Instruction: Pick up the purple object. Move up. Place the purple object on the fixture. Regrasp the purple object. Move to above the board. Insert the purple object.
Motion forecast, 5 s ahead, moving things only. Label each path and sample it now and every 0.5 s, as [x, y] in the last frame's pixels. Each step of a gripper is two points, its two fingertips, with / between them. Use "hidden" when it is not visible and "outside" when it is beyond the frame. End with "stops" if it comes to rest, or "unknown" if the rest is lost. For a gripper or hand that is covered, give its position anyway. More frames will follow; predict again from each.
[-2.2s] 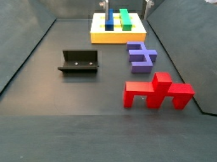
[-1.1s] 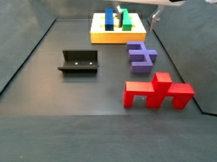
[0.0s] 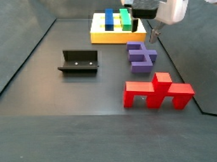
purple three-pronged block: [141, 57] [141, 57] [141, 57] [141, 57] [140, 56] [140, 56] [141, 55] [143, 55] [144, 53] [145, 43] [140, 41]
gripper: [134, 31]/[151, 41] [141, 33]/[152, 44] [148, 39]/[155, 51] [148, 44]/[155, 55] [148, 48]/[154, 60] [146, 53]/[149, 60] [147, 53]/[149, 59] [149, 53]/[152, 58] [150, 52]/[153, 57] [153, 41]/[156, 46] [147, 40]/[150, 45]

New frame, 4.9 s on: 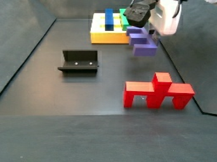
purple three-pronged block: [142, 41] [133, 42] [125, 42] [117, 40] [108, 37] [99, 35] [92, 34] [86, 35] [81, 36] [76, 38] [75, 39]
gripper: [149, 40]/[152, 44] [139, 40]/[143, 45] [130, 39]/[135, 43] [122, 34]/[128, 39] [113, 30]/[120, 35] [103, 27]/[111, 32] [94, 25]/[103, 30] [86, 24]/[95, 28] [78, 24]/[88, 27] [70, 29]/[81, 31] [68, 30]/[79, 32]

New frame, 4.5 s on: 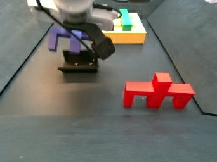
purple three-pronged block: [76, 38] [75, 39] [76, 41] [78, 42] [77, 44] [77, 48] [77, 53] [77, 55] stops
gripper: [70, 29]/[81, 31] [68, 30]/[79, 32] [71, 31]/[82, 32] [71, 31]/[82, 31] [70, 31]/[82, 31] [72, 35]/[83, 35] [70, 42]/[81, 42] [62, 39]/[87, 39] [60, 31]/[85, 32] [58, 32]/[85, 31] [58, 34]/[85, 33]

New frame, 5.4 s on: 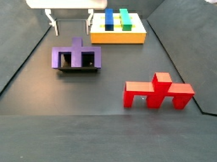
gripper: [58, 35]/[86, 34] [59, 33]/[87, 34] [60, 32]/[87, 32] [62, 33]/[87, 33] [63, 35]/[88, 34] [63, 41]/[87, 41] [62, 44]/[87, 44] [61, 44]/[86, 45] [63, 44]/[87, 45] stops

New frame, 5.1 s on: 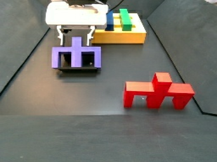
purple three-pronged block: [77, 55] [75, 55] [74, 54] [71, 45] [66, 32] hidden hidden hidden hidden hidden hidden
gripper: [63, 46]/[87, 46] [69, 45]/[80, 45] [69, 44]/[80, 44] [70, 45]/[81, 45] [62, 35]/[74, 35] outside outside outside outside outside outside

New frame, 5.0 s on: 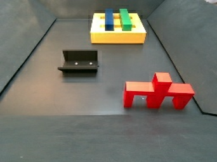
purple three-pronged block: hidden [116, 1] [116, 3] [117, 3] [118, 5] [117, 7] [116, 9] stops
gripper: outside outside outside outside outside outside [112, 1]/[120, 1] stops

